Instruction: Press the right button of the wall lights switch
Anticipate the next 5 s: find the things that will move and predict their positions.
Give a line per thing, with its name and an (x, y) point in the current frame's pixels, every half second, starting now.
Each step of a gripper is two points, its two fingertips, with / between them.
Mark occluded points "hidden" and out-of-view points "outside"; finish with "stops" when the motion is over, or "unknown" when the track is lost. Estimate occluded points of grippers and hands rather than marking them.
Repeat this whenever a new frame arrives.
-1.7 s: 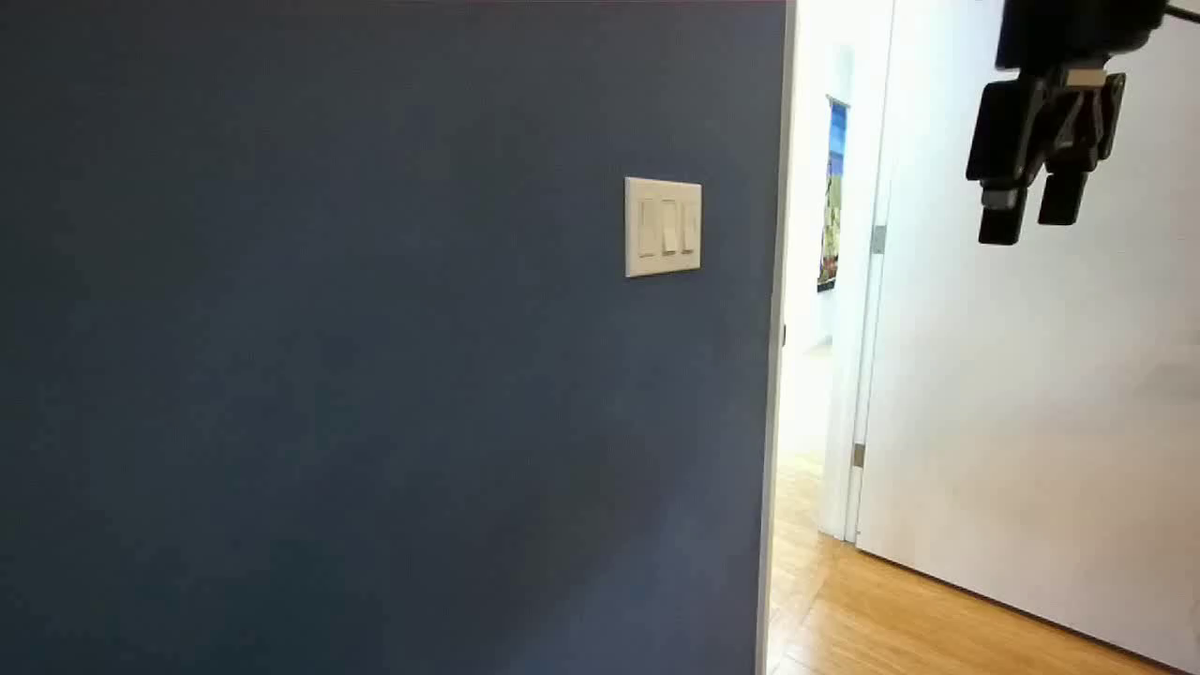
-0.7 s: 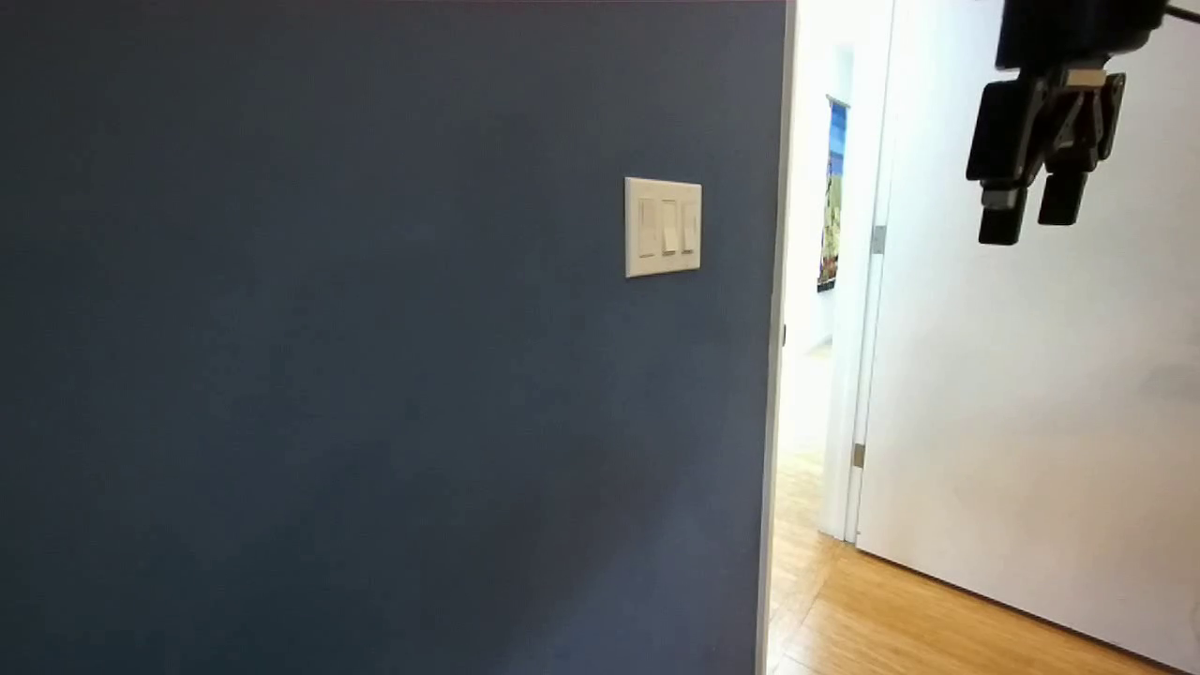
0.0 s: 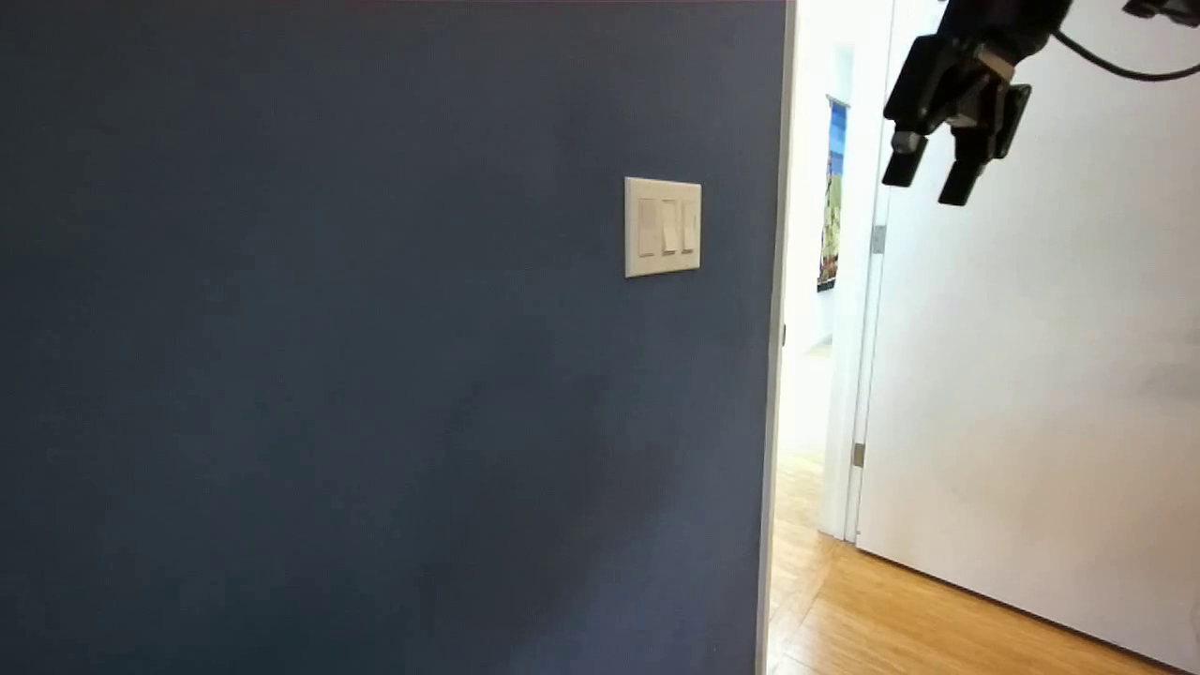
gripper: (950, 207)/(898, 191) (843, 211)/(797, 173) (767, 220)/(745, 202) (732, 225)/(731, 225) (719, 237)/(719, 237) (709, 239)/(709, 238) stops

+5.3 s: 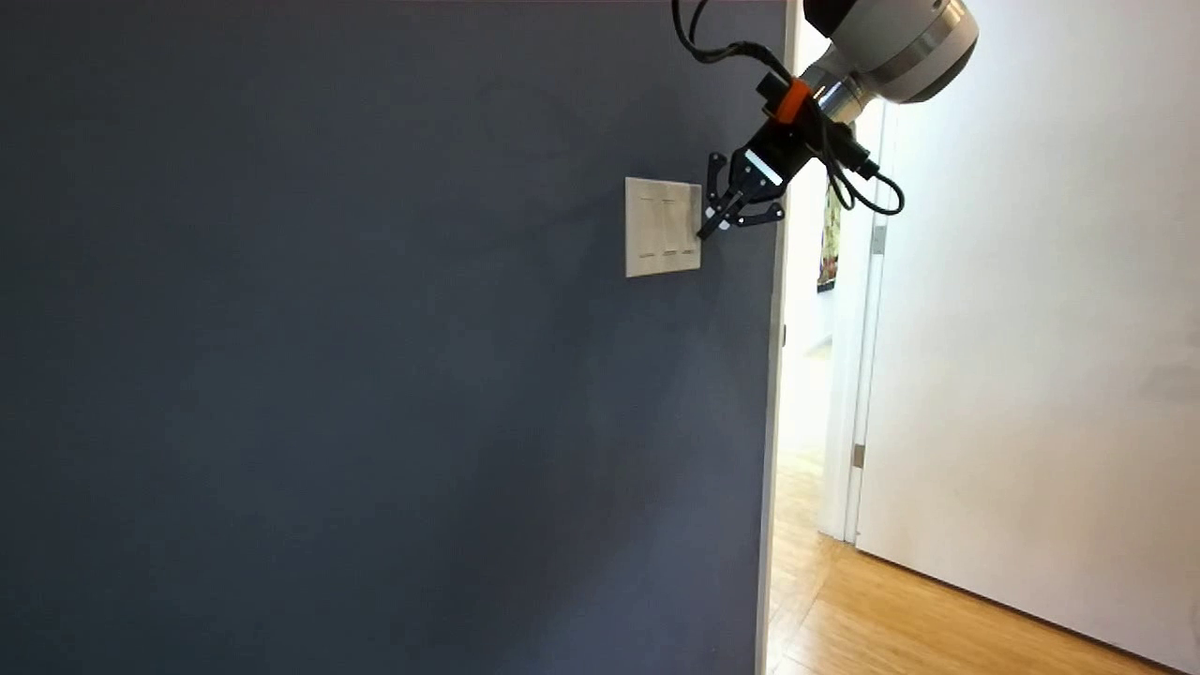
gripper: (700, 240)/(700, 240) (700, 239)/(700, 238) (701, 219)/(701, 219) (707, 215)/(707, 214) (712, 228)/(711, 228) (707, 232)/(706, 232) (706, 235)/(706, 234) (702, 238)/(701, 238) (699, 236)/(698, 236) (699, 234)/(698, 234) (699, 226)/(699, 225)

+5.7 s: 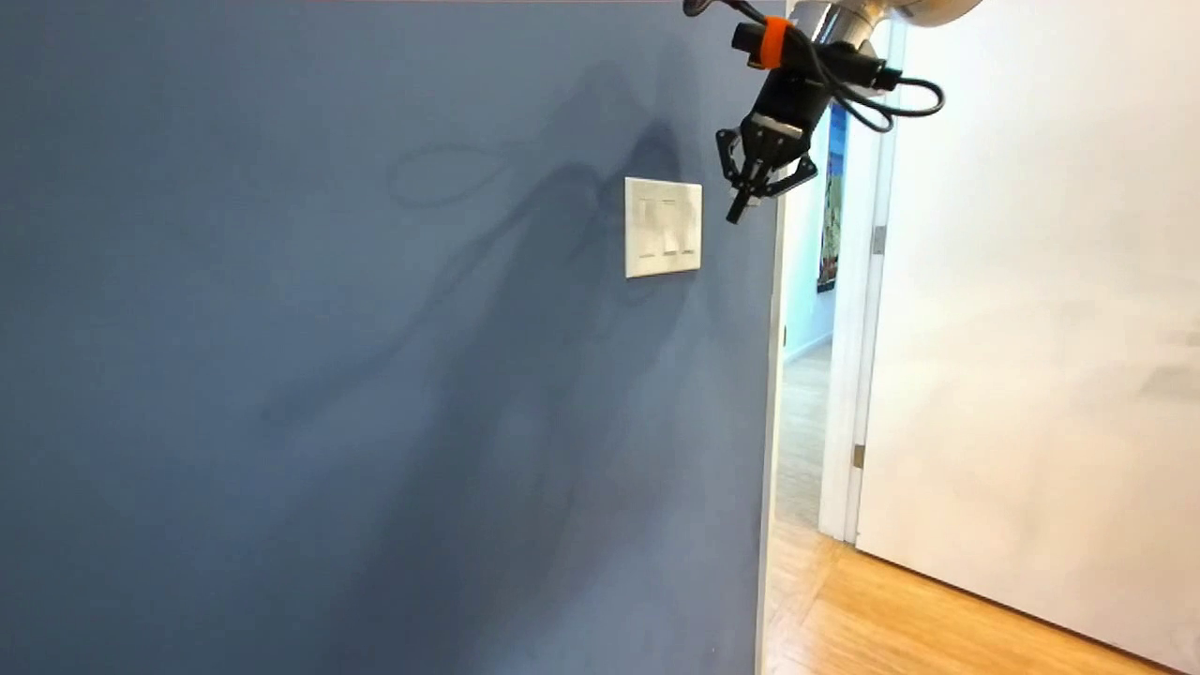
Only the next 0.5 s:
gripper: (733, 223)/(732, 223) (825, 156)/(787, 143)

